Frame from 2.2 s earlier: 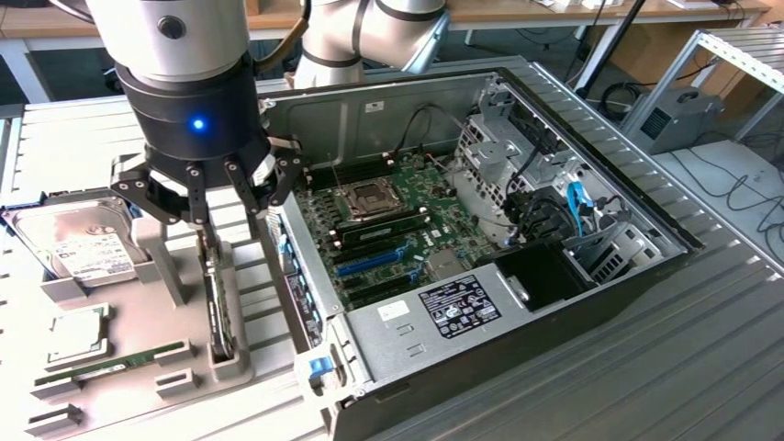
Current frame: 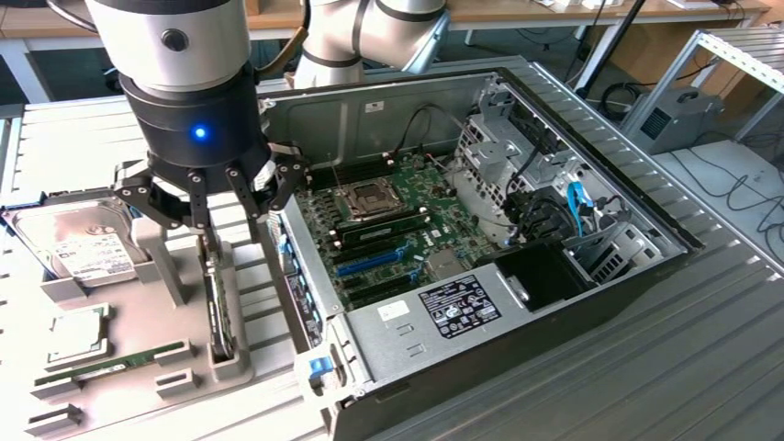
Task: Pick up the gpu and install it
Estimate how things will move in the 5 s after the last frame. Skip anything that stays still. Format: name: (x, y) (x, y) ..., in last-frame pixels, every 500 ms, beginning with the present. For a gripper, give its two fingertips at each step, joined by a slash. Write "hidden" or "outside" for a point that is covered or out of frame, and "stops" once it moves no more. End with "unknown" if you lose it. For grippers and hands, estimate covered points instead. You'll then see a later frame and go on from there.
gripper: (255, 237)/(219, 244) (255, 238)/(219, 245) (255, 239)/(219, 246) (255, 240)/(219, 247) (256, 242)/(220, 249) (256, 242)/(220, 250) (256, 243)/(220, 251) (256, 245)/(221, 253) (253, 247)/(218, 255) (248, 250)/(213, 258) (245, 252)/(210, 260)

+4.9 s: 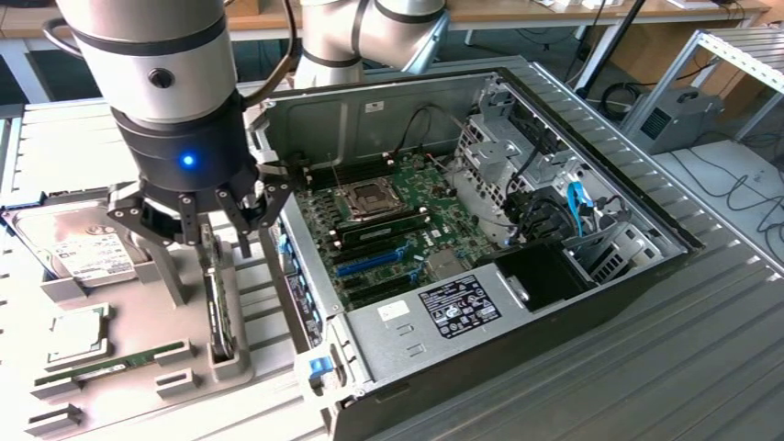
gripper: (246, 252)/(211, 259) (242, 254)/(206, 262) (241, 255)/(205, 263) (239, 256)/(204, 264) (239, 258)/(203, 265) (238, 259)/(203, 267) (237, 261)/(202, 268) (230, 269)/(196, 276) (229, 288)/(198, 296) stops

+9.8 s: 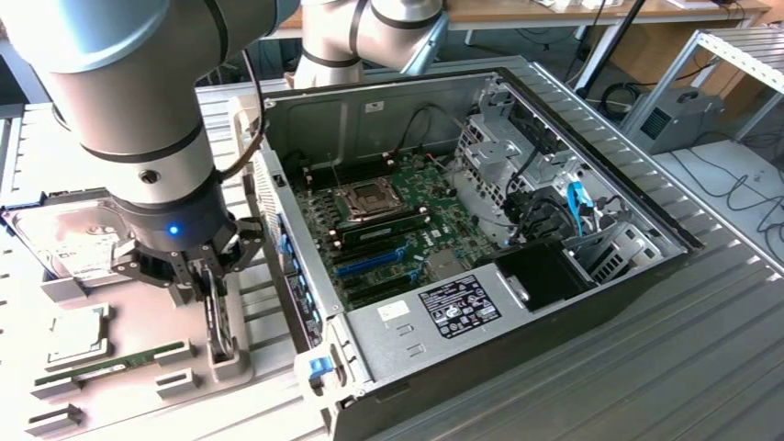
graphics card: (216, 296) (215, 295) (214, 293) (214, 291) (213, 290) (211, 288) (210, 286) (209, 284) stops
gripper: (222, 290)/(206, 294) (221, 288)/(205, 292) (220, 286)/(204, 290) (219, 283)/(203, 287) (219, 281)/(202, 285) (218, 279)/(201, 283) (217, 277)/(201, 280) (216, 274)/(200, 278) (216, 273)/(199, 276) stops

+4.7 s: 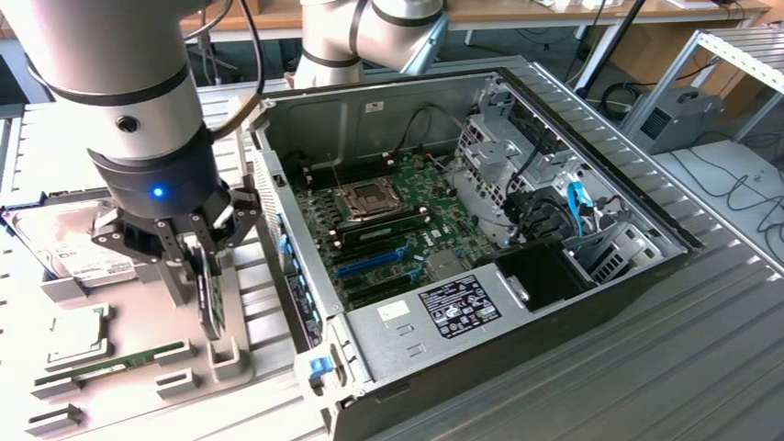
graphics card: (207, 281) (205, 278) (204, 276) (203, 274) (202, 272) (201, 270) (200, 268) (199, 266) (199, 264) stops
gripper: (215, 270)/(198, 273) (214, 267)/(197, 271) (213, 264)/(196, 268) (212, 260)/(194, 264) (211, 257)/(193, 261) (210, 254)/(192, 258) (209, 252)/(191, 256) (208, 250)/(190, 254) (207, 248)/(189, 251) stops

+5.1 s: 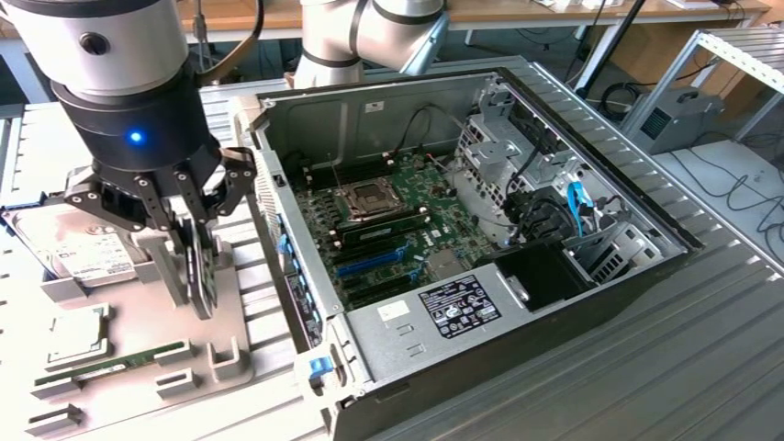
graphics card: (196, 260) (195, 257) (194, 255) (193, 253) (192, 250) (191, 248) (191, 246) (190, 244) (188, 241) (187, 237) (186, 234)
gripper: (206, 243)/(187, 246) (205, 240)/(186, 244) (204, 238)/(186, 242) (204, 235)/(184, 239) (203, 233)/(184, 237) (202, 231)/(183, 235) (201, 228)/(182, 232) (200, 226)/(181, 230) (200, 224)/(180, 227) (199, 221)/(179, 225) (197, 217)/(177, 220)

